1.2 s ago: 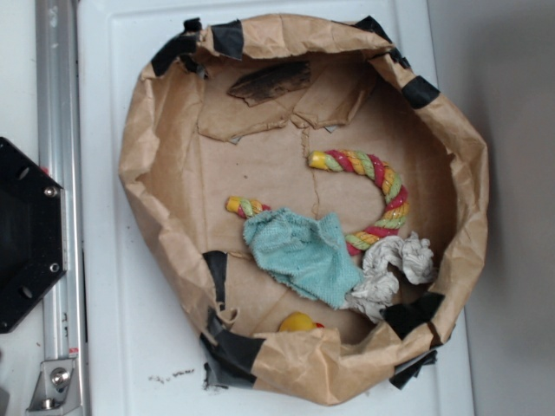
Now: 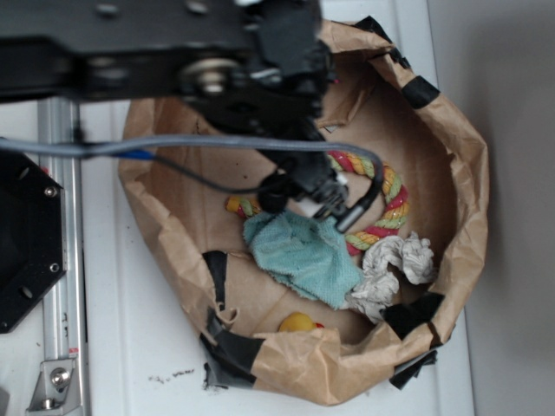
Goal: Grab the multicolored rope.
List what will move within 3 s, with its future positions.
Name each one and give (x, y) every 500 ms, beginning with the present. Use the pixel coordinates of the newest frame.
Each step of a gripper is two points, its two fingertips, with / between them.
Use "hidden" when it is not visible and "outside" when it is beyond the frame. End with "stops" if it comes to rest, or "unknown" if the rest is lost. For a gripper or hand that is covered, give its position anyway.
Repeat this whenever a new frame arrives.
multicolored rope: (340, 203) (340, 203) (340, 203) (339, 201) (327, 195) (301, 175) (281, 144)
teal cloth: (302, 257) (302, 257) (302, 257) (302, 257) (299, 258) (281, 250) (274, 236)
crumpled white paper: (389, 274) (389, 274) (390, 275) (388, 280) (379, 298) (353, 306) (331, 305)
yellow rubber duck: (299, 328) (299, 328) (299, 328) (299, 328) (299, 328) (290, 335) (281, 341)
black robot gripper: (269, 169)/(305, 134) (294, 176)/(330, 140) (345, 197)/(383, 164) (370, 211)/(411, 182) (362, 230)/(403, 203) (339, 220)/(384, 201) (321, 189)/(373, 180)

